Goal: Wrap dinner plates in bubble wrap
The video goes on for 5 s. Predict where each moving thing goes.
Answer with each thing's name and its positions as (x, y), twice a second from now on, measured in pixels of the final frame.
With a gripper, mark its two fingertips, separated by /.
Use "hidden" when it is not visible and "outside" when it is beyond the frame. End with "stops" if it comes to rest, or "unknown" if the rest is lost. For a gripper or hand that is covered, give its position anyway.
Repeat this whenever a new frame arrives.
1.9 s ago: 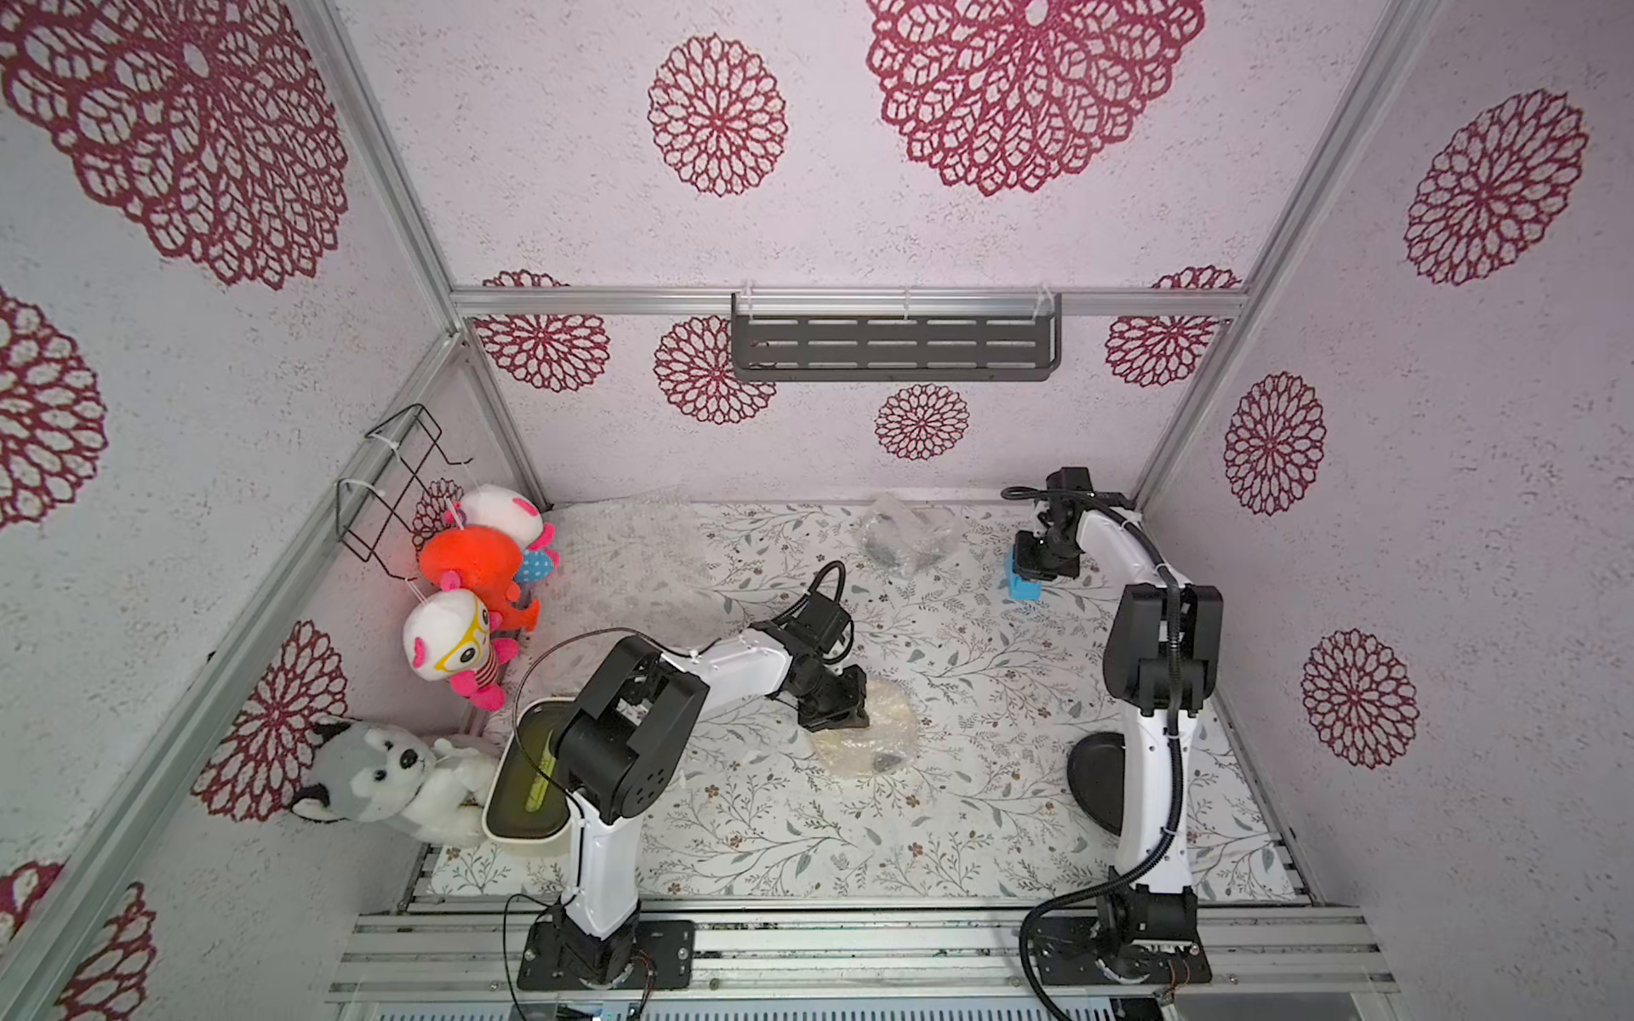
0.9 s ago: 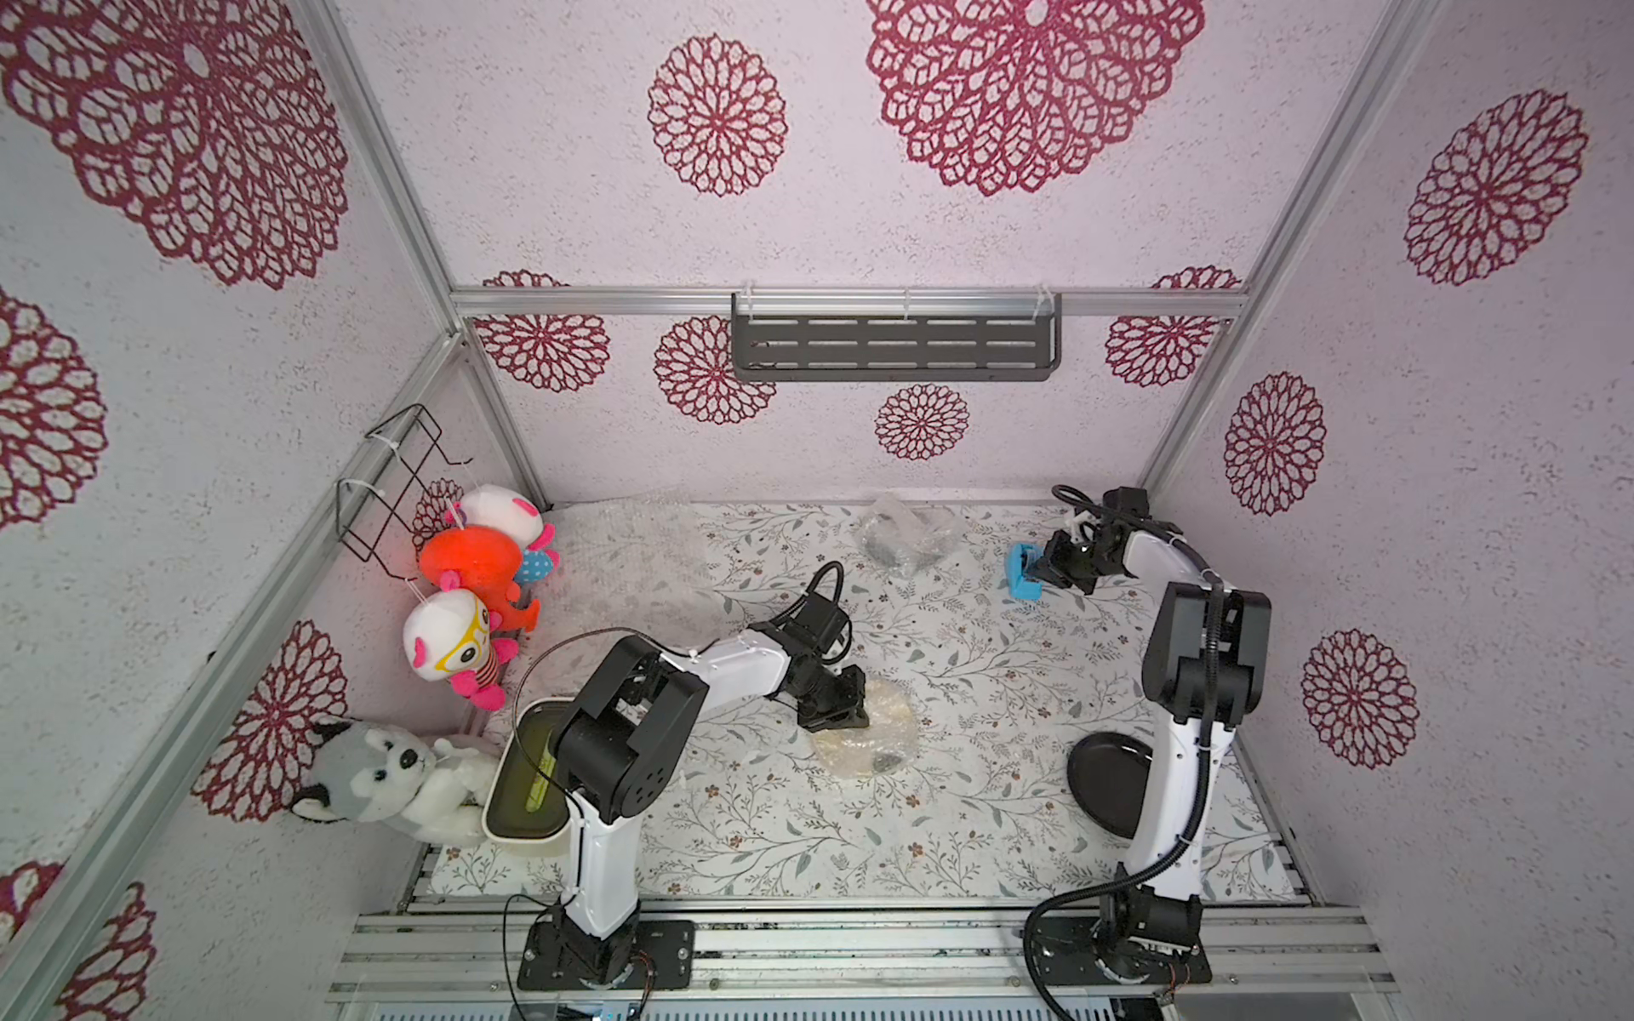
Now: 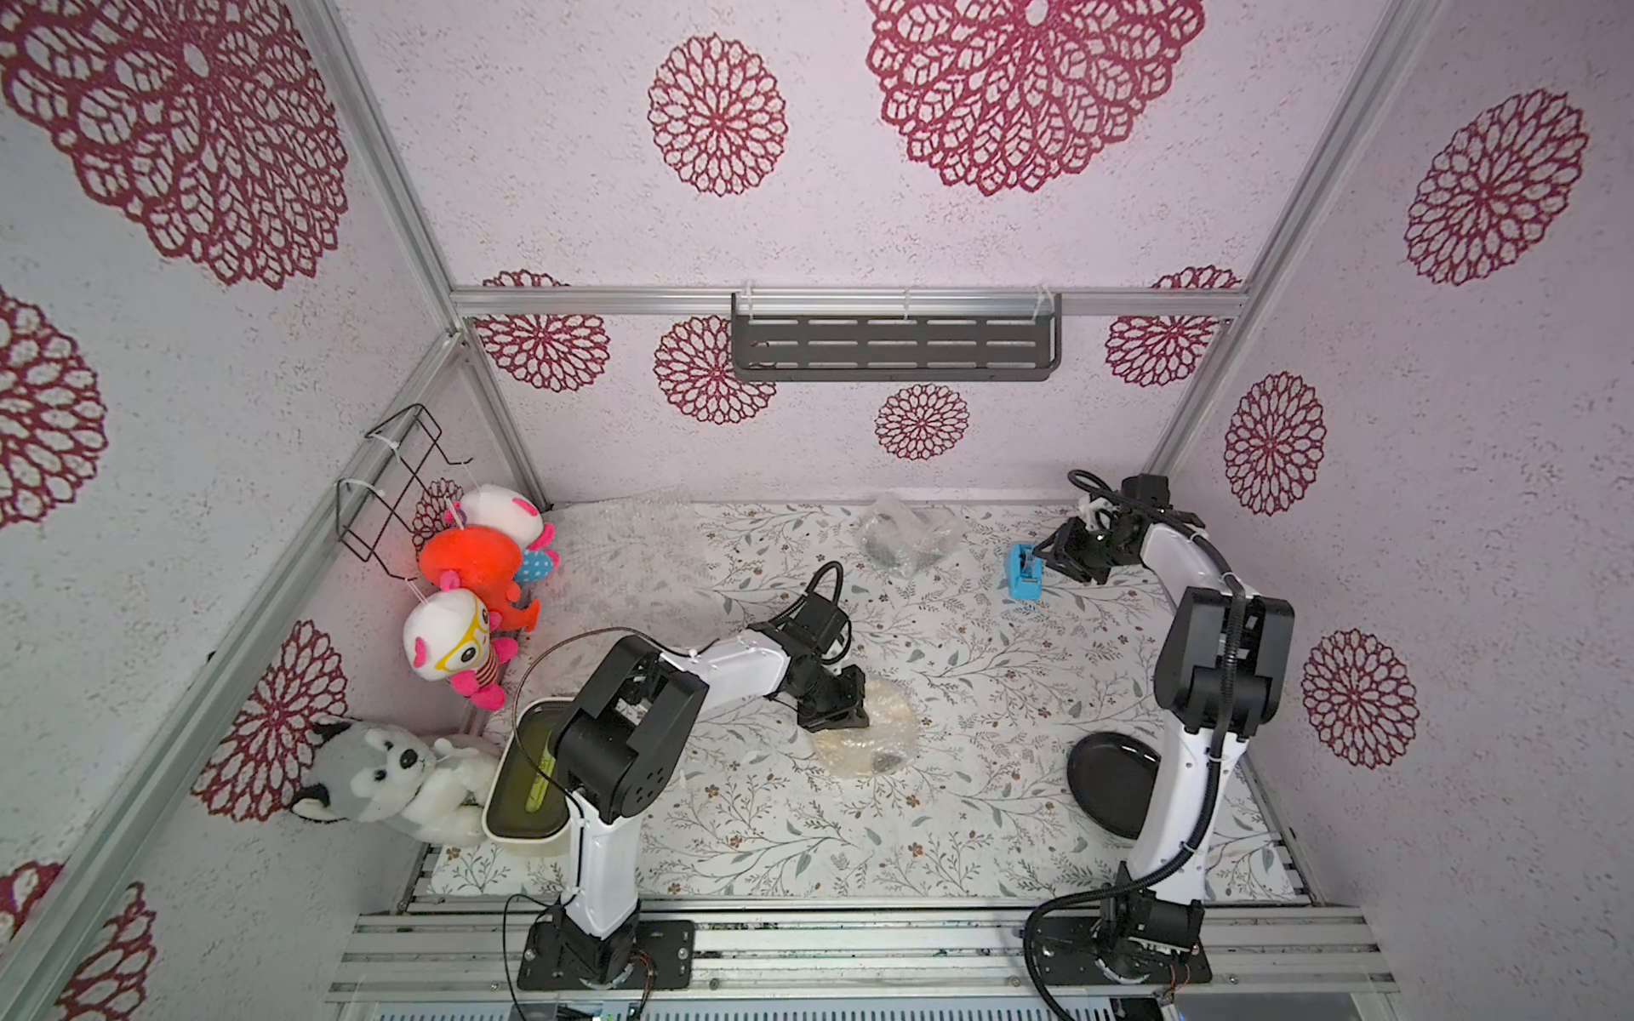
robot's right gripper: (1036, 550)/(1049, 561) (1025, 560)/(1036, 569) (1021, 563)/(1028, 568) (1025, 566)/(1026, 567) (1032, 572)/(1033, 573) (1041, 608)/(1042, 609) (1036, 650)/(1037, 651) (1031, 663)/(1032, 664) (1042, 655)/(1072, 673) (1027, 592)/(1043, 601) (1023, 590)/(1031, 596)

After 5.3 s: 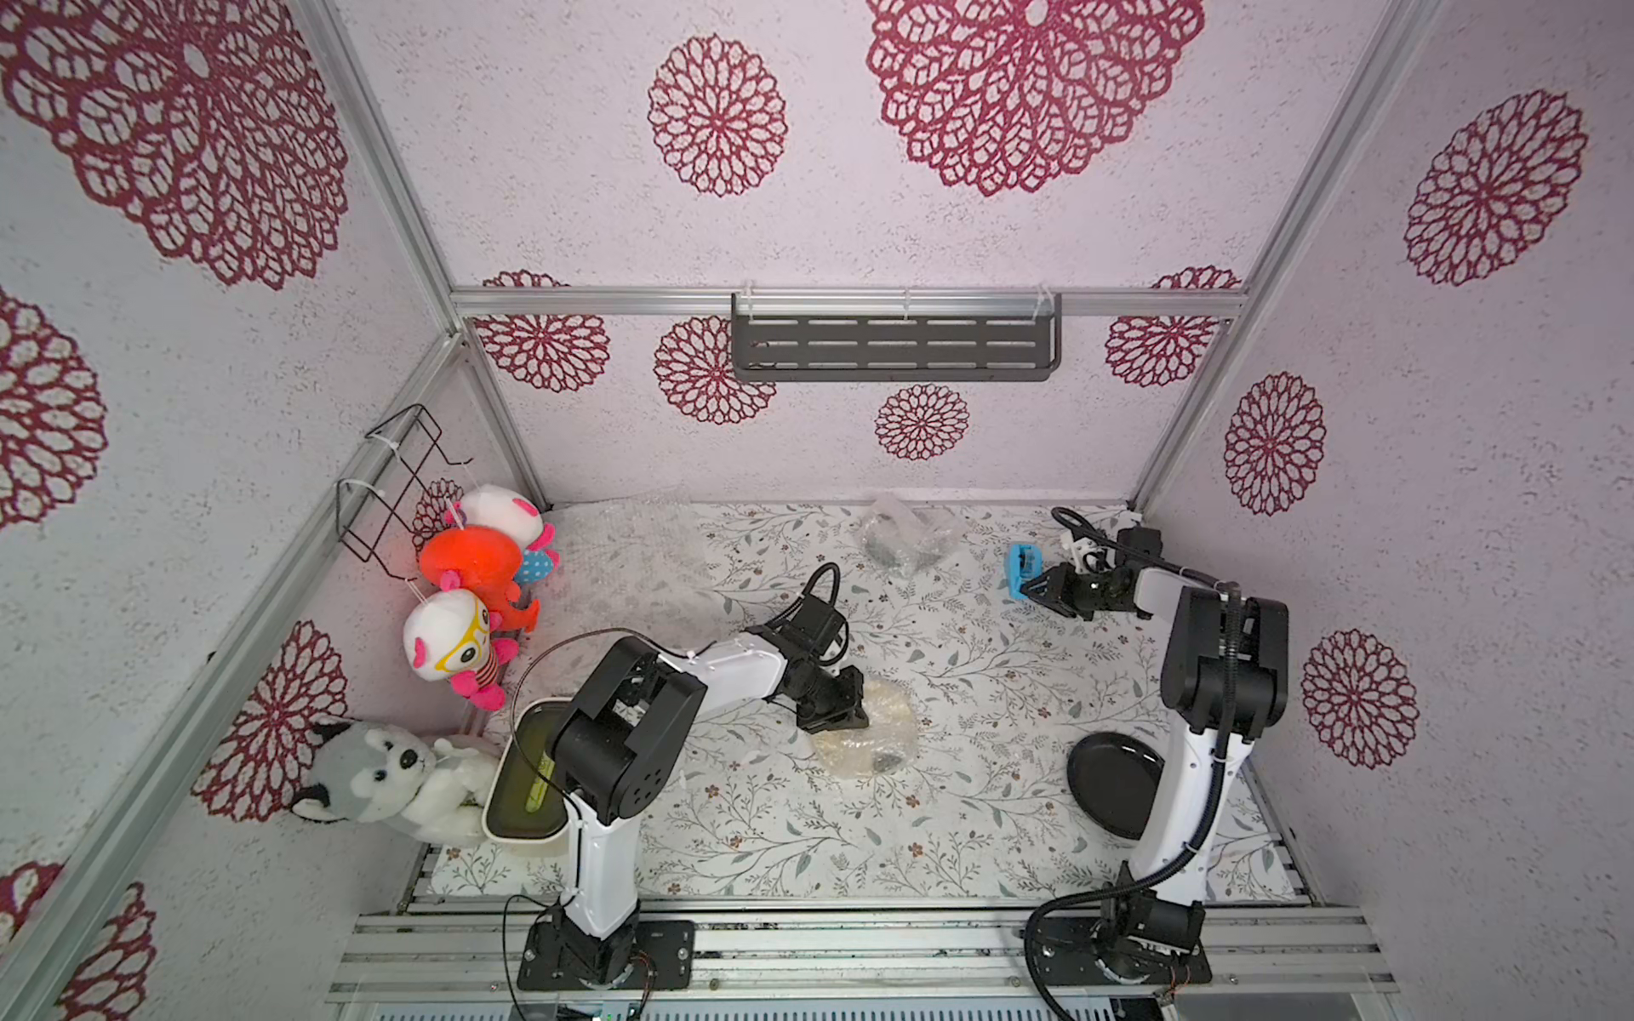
robot's right gripper: (1024, 587)/(1031, 592) (1028, 590)/(1029, 591) (1036, 604)/(1037, 605) (1026, 629)/(1027, 629) (954, 705)/(955, 705) (887, 713)/(888, 713) (882, 697)/(883, 697) (891, 698)/(892, 698) (888, 713)/(898, 708) (917, 685)/(939, 678) (892, 718)/(893, 718)

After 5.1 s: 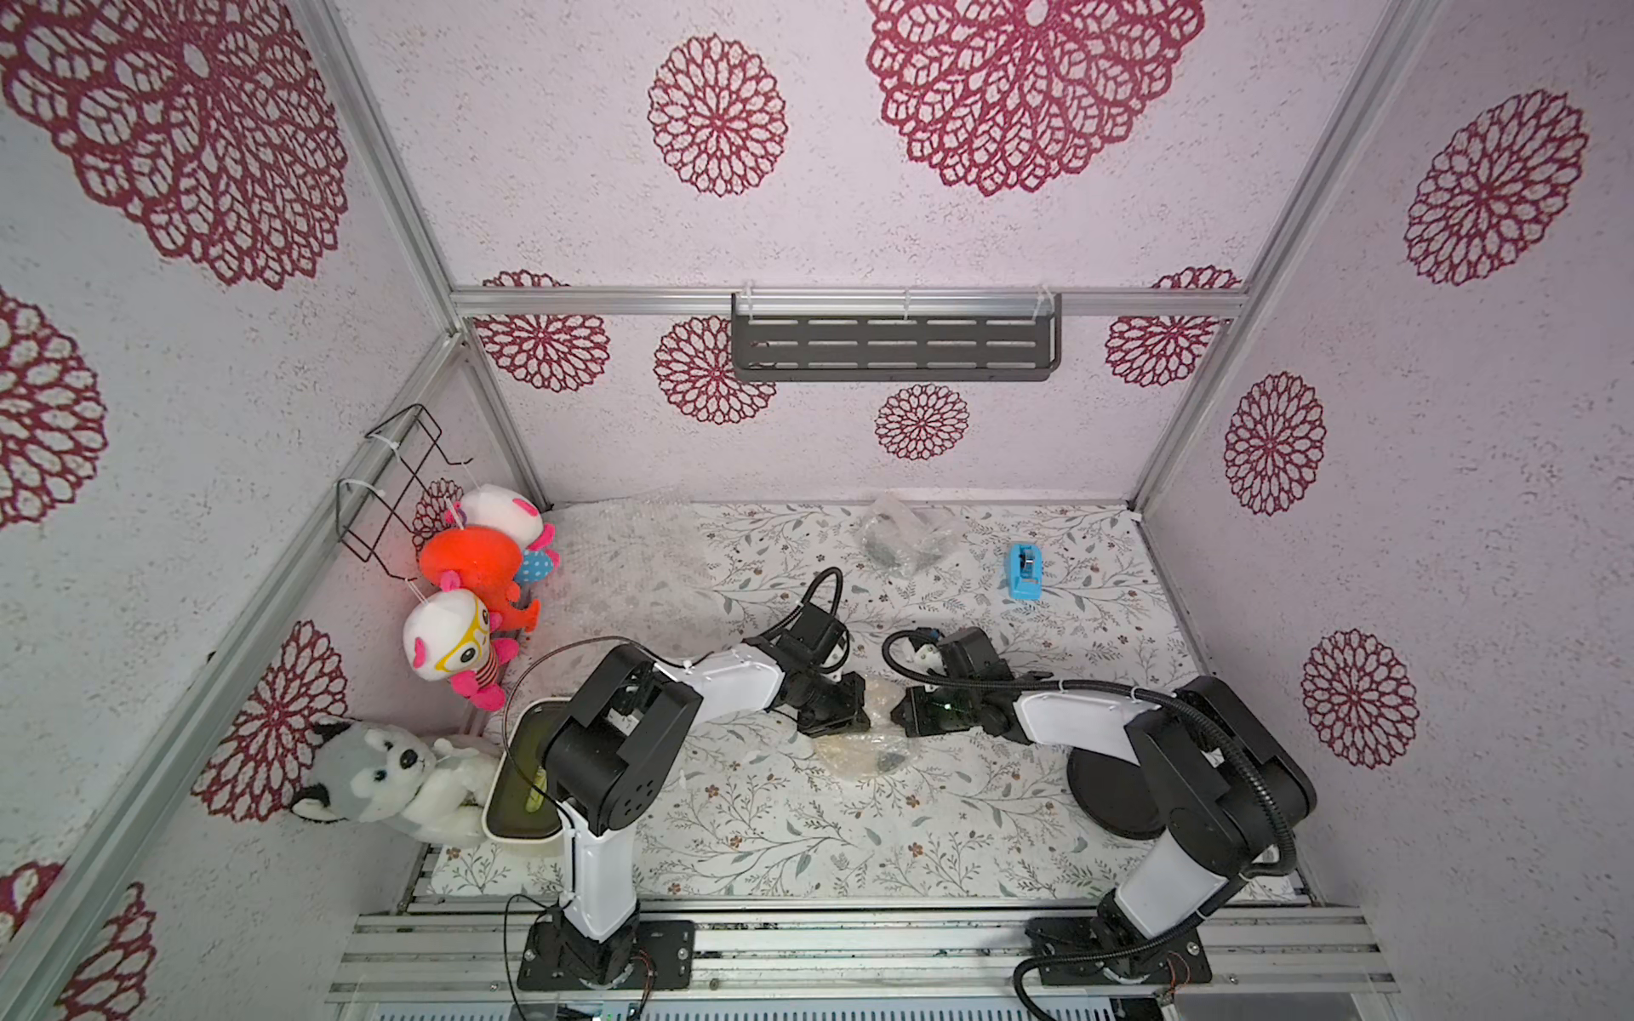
cream plate in bubble wrap: (863, 725) (863, 725) (863, 725) (863, 725) (863, 725) (860, 721) (844, 703) (827, 645) (815, 579) (809, 554) (809, 554)
robot's left gripper: (868, 727)/(869, 727) (868, 727)/(869, 727) (868, 728)/(869, 728) (868, 728)/(869, 728) (868, 728)/(869, 728) (868, 729)/(869, 728) (867, 725)/(868, 725) (826, 634)/(827, 634) (814, 543)/(814, 543) (753, 510)/(788, 487) (670, 629)/(716, 598)
robot's right gripper: (894, 716)/(895, 716) (898, 707)/(900, 707) (883, 727)/(884, 726) (877, 748)/(878, 748) (872, 766)/(873, 765) (875, 793)/(875, 792) (895, 766)/(899, 764) (859, 644)/(868, 644) (879, 578)/(933, 581) (967, 594)/(1030, 605) (1008, 591)/(1073, 608)

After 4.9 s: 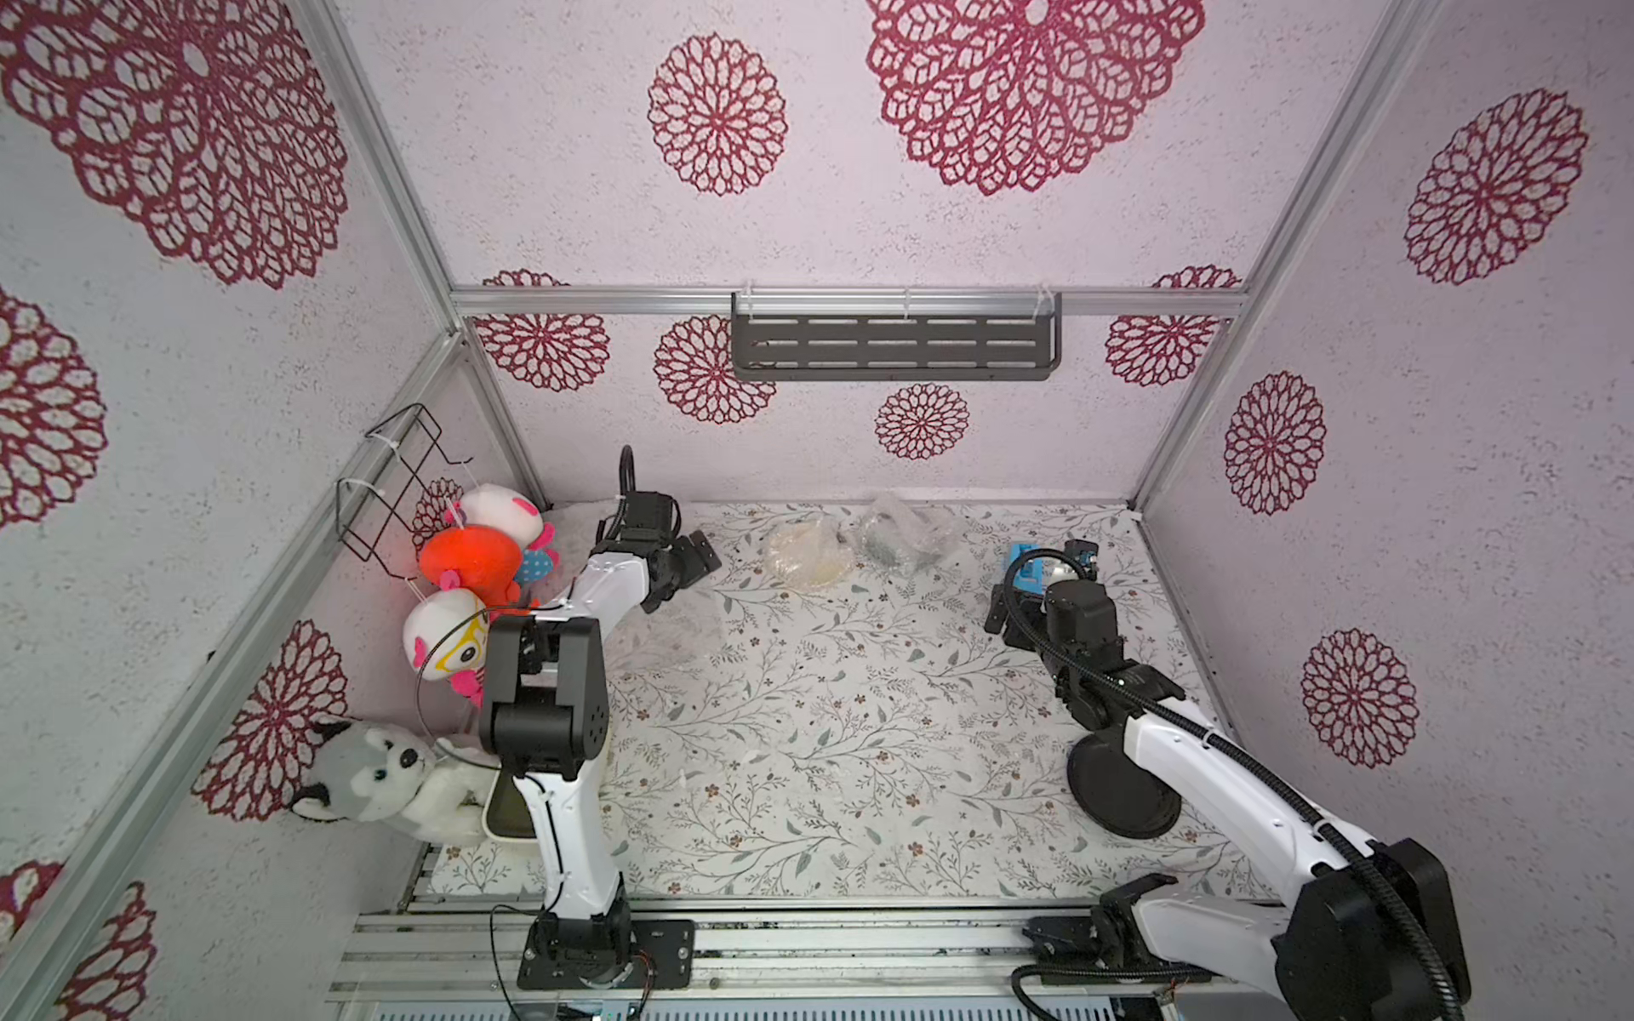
clear bubble wrap sheet: (633, 577) (655, 612) (722, 656) (731, 678) (751, 690) (829, 710) (845, 702) stops
black dinner plate: (1123, 784) (1123, 784) (1123, 784) (1123, 784) (1123, 784) (1123, 784) (1123, 784) (1118, 779) (1106, 766) (1076, 713) (997, 680)
robot's left gripper: (667, 589)/(713, 557) (737, 674)/(784, 643) (810, 642)/(866, 616) (645, 661)/(701, 624) (626, 668)/(683, 630) (673, 679)/(730, 648) (726, 685)/(782, 663) (740, 715)/(792, 689) (726, 701)/(777, 667) (719, 700)/(770, 666) (689, 719)/(741, 682)
robot's right gripper: (998, 589)/(1063, 605) (1024, 618)/(1089, 636) (914, 676)/(963, 677) (793, 662)/(830, 651) (870, 691)/(871, 690) (958, 649)/(959, 648) (940, 636)/(961, 586) (1158, 714)/(1215, 767) (1144, 775)/(1164, 807) (1113, 748)/(1114, 751) (1019, 659)/(1021, 661)

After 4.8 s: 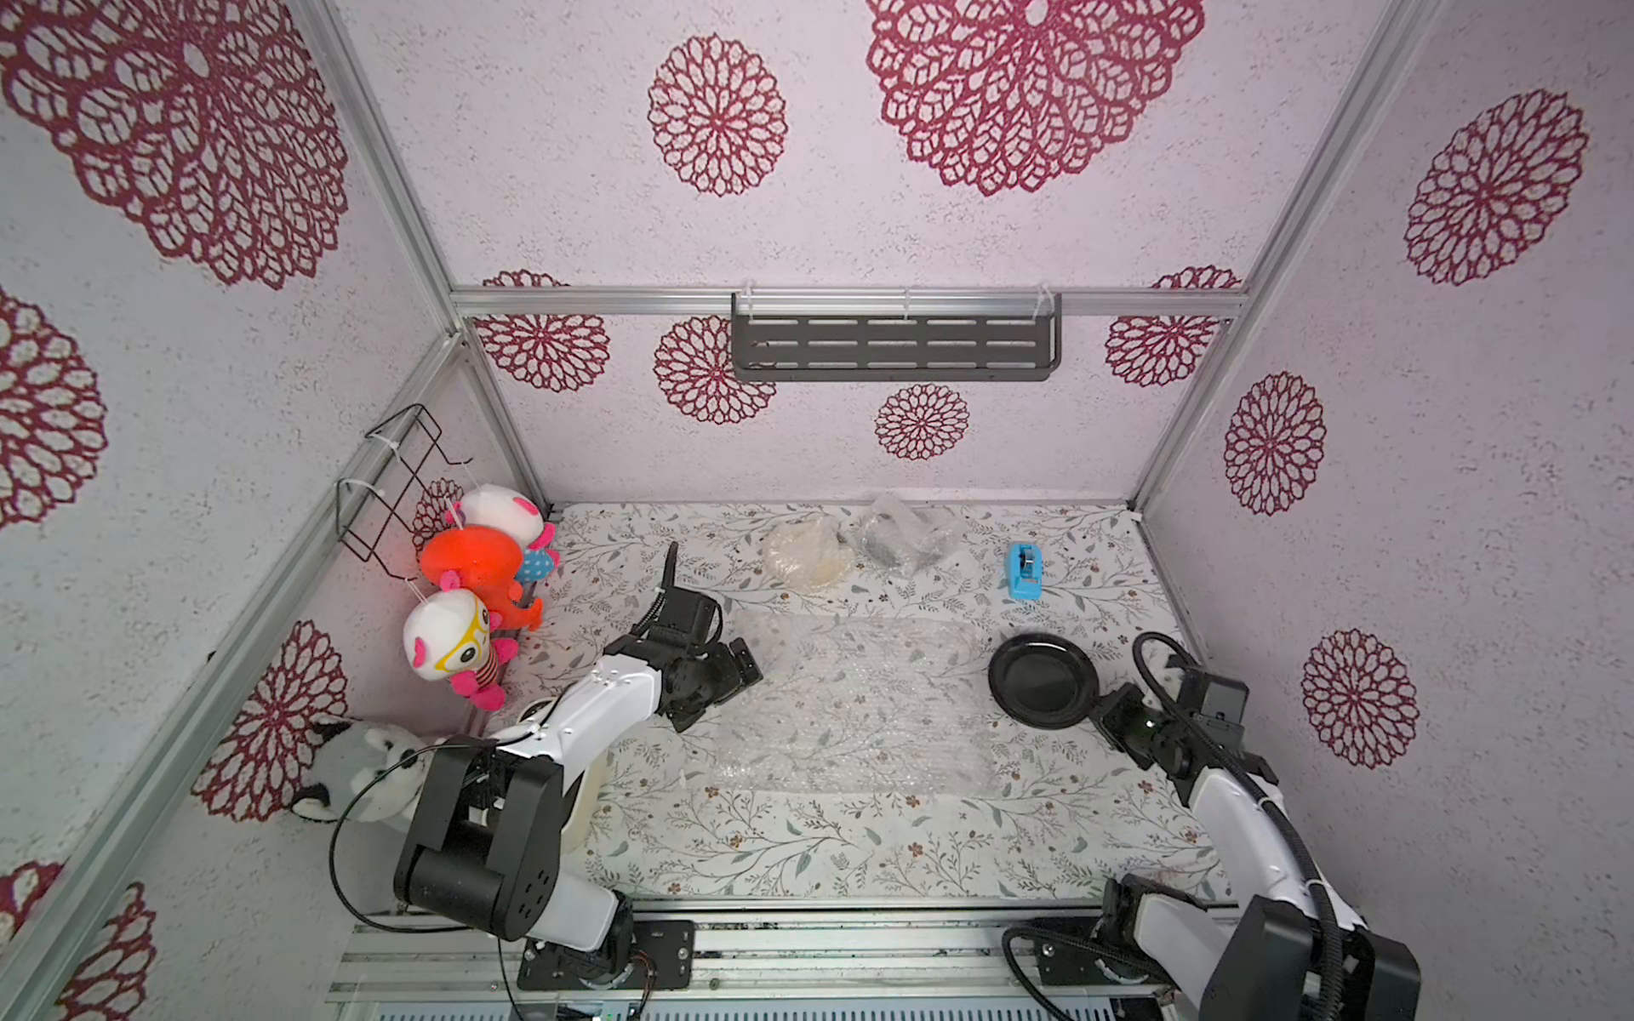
clear bubble wrap sheet: (848, 699) (848, 699) (848, 699) (848, 699) (873, 699) (884, 697) (892, 697) (897, 697) stops
black dinner plate: (1044, 679) (926, 682) (853, 676) (845, 692) (853, 687) stops
robot's left gripper: (706, 708)/(757, 673) (685, 780)/(738, 742) (716, 792)/(745, 771) (731, 776)/(734, 774) (775, 689)/(776, 689) (799, 682)/(800, 681) (795, 674)/(822, 664) (837, 673)/(851, 669) (847, 673)/(862, 669) stops
robot's right gripper: (1085, 702)/(1087, 704) (914, 669)/(916, 670) (897, 675)/(899, 676) (887, 690)/(889, 691) (876, 659)/(905, 658) (806, 697)/(820, 681) (853, 679)/(854, 679) (859, 679)/(861, 680) (877, 684)/(900, 666) (911, 798)/(913, 760) (906, 756)/(906, 754)

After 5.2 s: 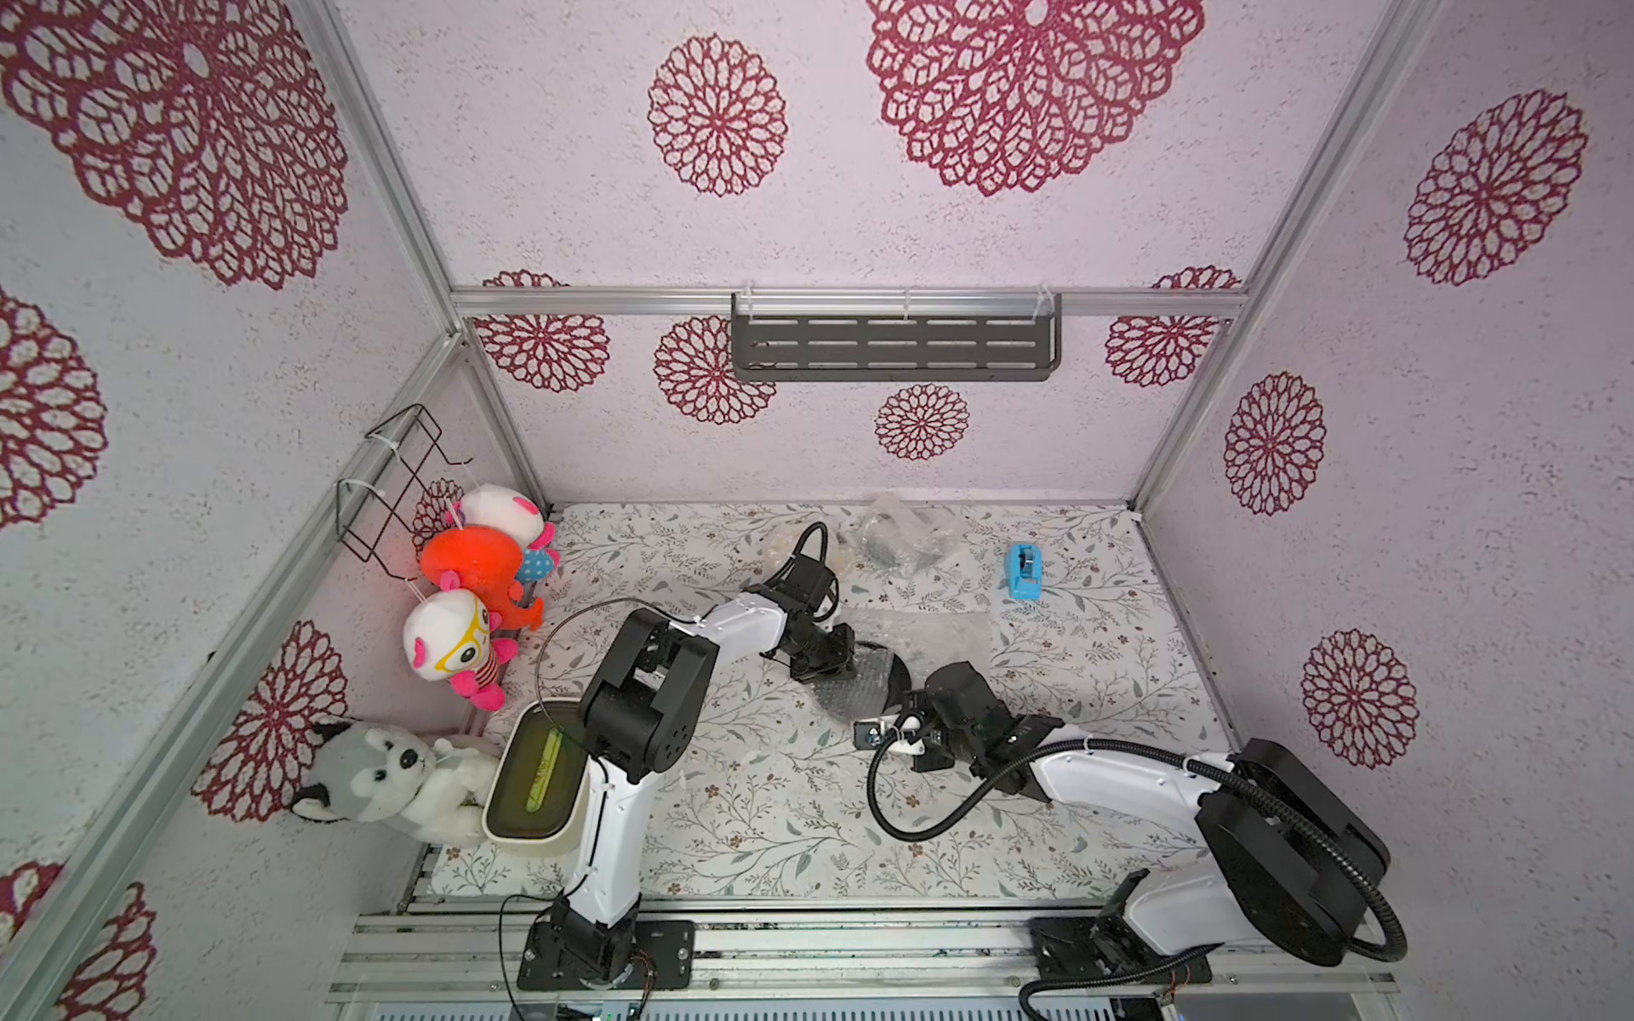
clear bubble wrap sheet: (906, 682) (906, 668) (906, 663) (906, 661) (906, 661) (906, 661) (906, 661) (906, 661) (906, 659) (899, 653) (876, 638)
robot's left gripper: (853, 676)/(855, 676) (856, 681)/(863, 680) (851, 684)/(879, 683) (850, 679)/(881, 678) (852, 687)/(881, 691) (873, 689)/(904, 700) (868, 695)/(882, 699) (868, 694)/(871, 694) (867, 695)/(871, 695) (864, 694)/(867, 693) (856, 689)/(857, 689)
robot's right gripper: (890, 721)/(890, 719) (884, 682)/(884, 681) (888, 682)/(888, 680) (887, 677)/(886, 676) (889, 676)/(889, 675) (887, 678)/(887, 677) (888, 678)/(888, 676) (921, 641)/(944, 613) (988, 703)/(1019, 710) (960, 663)/(964, 666) (906, 633)/(908, 633)

